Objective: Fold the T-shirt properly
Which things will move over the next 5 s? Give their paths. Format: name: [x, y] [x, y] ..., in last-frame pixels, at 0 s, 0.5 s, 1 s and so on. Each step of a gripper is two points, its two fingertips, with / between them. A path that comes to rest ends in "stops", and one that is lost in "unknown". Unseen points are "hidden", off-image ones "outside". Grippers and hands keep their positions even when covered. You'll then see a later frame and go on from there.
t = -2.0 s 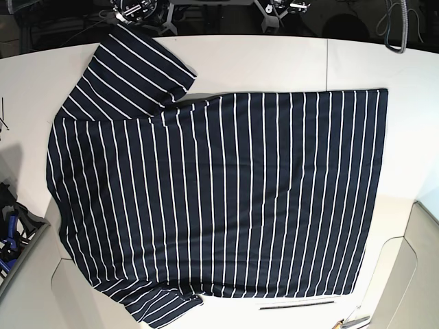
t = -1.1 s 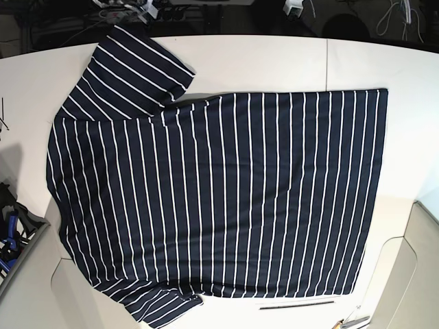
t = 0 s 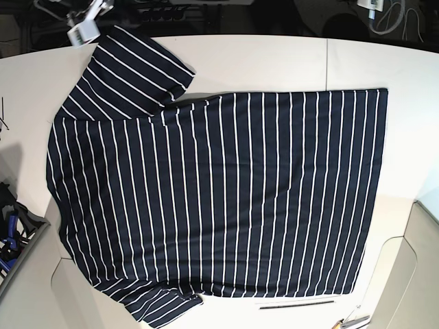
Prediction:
navy T-shirt with white stripes: [209, 186] [209, 186] [209, 186] [209, 186] [209, 186] [209, 186] [209, 186] [207, 185] [205, 188] [202, 198] [202, 222]
robot's left gripper: outside [351, 41]/[346, 39] [358, 54]/[331, 46] [389, 89]/[361, 85] [399, 98]/[378, 100] [388, 99]/[367, 102] [372, 99]/[359, 100] [363, 99]/[361, 99] [370, 120]/[369, 119] [384, 149]/[382, 149] [391, 174]/[390, 174]
robot's right gripper: [136, 20]/[136, 20] [80, 74]/[73, 75] [79, 69]/[60, 67] [91, 71]/[74, 68] [93, 69]/[76, 67] [113, 66]/[97, 65] [120, 70]/[109, 69] [100, 72]/[100, 72] [86, 77]/[85, 77] [76, 117]/[76, 117] [65, 160]/[64, 160]

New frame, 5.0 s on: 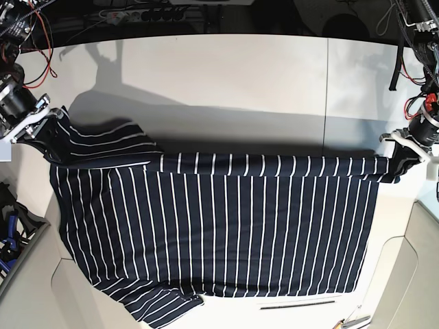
navy T-shirt with white stripes: [202, 222] [204, 223] [208, 229] [208, 230] [208, 230] [208, 230] [208, 230] [208, 230] [209, 230] [210, 214] [211, 193]
robot's left gripper: [391, 174]/[390, 174] [380, 188]/[378, 188] [383, 206]/[382, 206] [388, 205]/[378, 209] [403, 198]/[395, 203] [399, 176]/[386, 186] [381, 175]/[365, 184] [374, 177]/[359, 185] [370, 179]/[369, 180] [377, 179]/[376, 179] [387, 144]/[386, 144]
robot's right gripper: [65, 160]/[64, 160] [70, 188]/[69, 188] [83, 223]/[83, 223] [97, 233]/[83, 228] [51, 229]/[39, 218] [45, 183]/[36, 171] [70, 186]/[60, 176] [94, 188]/[84, 178] [91, 179]/[90, 178] [81, 165]/[80, 165] [79, 127]/[78, 127]

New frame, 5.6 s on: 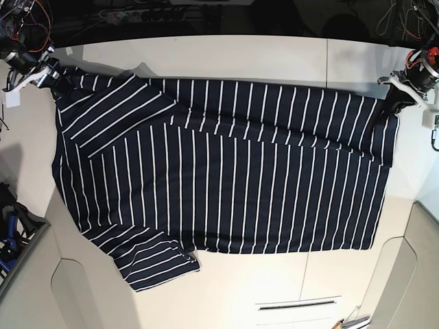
navy T-shirt with white stripes: [213, 168] [212, 157] [210, 151] [215, 148] [225, 145] stops
robot's left gripper: [386, 112]/[384, 112] [380, 96]/[379, 95] [379, 94]/[378, 94] [404, 98]/[396, 97] [426, 110]/[414, 110] [436, 113]/[419, 113] outside/[424, 171] [415, 213]/[397, 217] [406, 204]/[390, 213] [399, 199]/[383, 208] [387, 204]/[371, 213]
robot's right gripper: [69, 95]/[68, 95] [69, 79]/[69, 79] [63, 74]/[63, 74] [50, 79]/[42, 73] [2, 126]/outside [4, 144]/outside [16, 182]/[8, 174] [56, 216]/[42, 206] [67, 212]/[52, 202] [83, 212]/[69, 202] [103, 211]/[89, 200]

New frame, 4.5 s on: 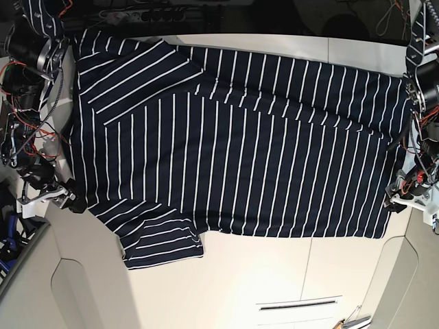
navy T-shirt with white stripes: [227, 144] [227, 144] [227, 144] [228, 144] [228, 142] [228, 134] [228, 125] stops
robot's left gripper: [400, 199]/[384, 208] [387, 204]/[371, 213] [387, 206]/[372, 215] [379, 209]/[378, 209] [392, 214]/[391, 214] [401, 208]/[400, 208] [401, 177]/[401, 178] [415, 189]/[409, 194] [416, 194]/[406, 201] [389, 198]/[376, 201] [398, 212]/[382, 214]
robot's right gripper: [82, 213]/[67, 202] [103, 211]/[89, 200] [118, 209]/[104, 201] [118, 200]/[117, 199] [110, 197]/[110, 197] [98, 189]/[97, 189] [102, 158]/[101, 158] [99, 159]/[86, 159] [65, 183]/[53, 180] [68, 189]/[51, 184] [69, 187]/[52, 182]

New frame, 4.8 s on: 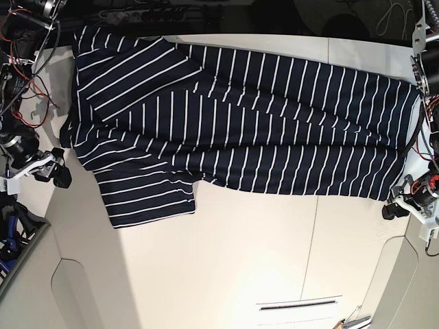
navy T-shirt with white stripes: [228, 123] [228, 123] [228, 123] [228, 123] [228, 123] [228, 123] [232, 122] [237, 121] [239, 113] [239, 106] [238, 102]
robot's left gripper: [396, 215]/[382, 217] [398, 203]/[381, 205] [386, 196]/[369, 198] [384, 193]/[367, 196] [383, 193]/[367, 195] [383, 193]/[367, 196] [377, 193]/[375, 193] [393, 199]/[392, 199] [407, 185]/[405, 185] [417, 180]/[416, 180] [416, 150]/[415, 149]
robot's right gripper: [69, 188]/[52, 182] [69, 187]/[52, 182] [73, 185]/[56, 179] [71, 189]/[54, 183] [83, 200]/[70, 191] [126, 200]/[111, 194] [131, 192]/[130, 192] [122, 198]/[121, 198] [122, 173]/[122, 173] [122, 133]/[122, 134] [120, 109]/[119, 109]

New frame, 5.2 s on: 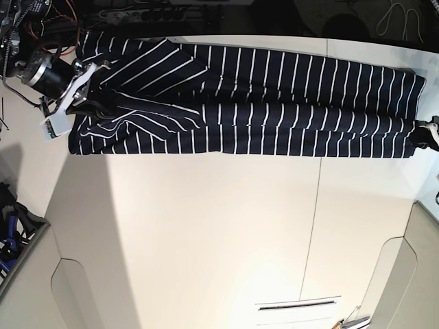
navy T-shirt with white stripes: [237, 101] [237, 100] [239, 100] [239, 100] [237, 103] [229, 114] stops
robot's left gripper: [413, 142]/[412, 141] [411, 132]/[408, 131] [435, 151]/[426, 149] outside/[430, 149] [433, 123]/[418, 123] [423, 121]/[409, 123] [419, 119]/[404, 121] [399, 114]/[387, 116] [385, 113]/[384, 114] [392, 131]/[390, 131] [361, 127]/[359, 126]
robot's right gripper: [116, 115]/[115, 116] [115, 97]/[108, 99] [99, 124]/[82, 127] [102, 127]/[102, 127] [117, 101]/[117, 101] [100, 135]/[99, 135] stops

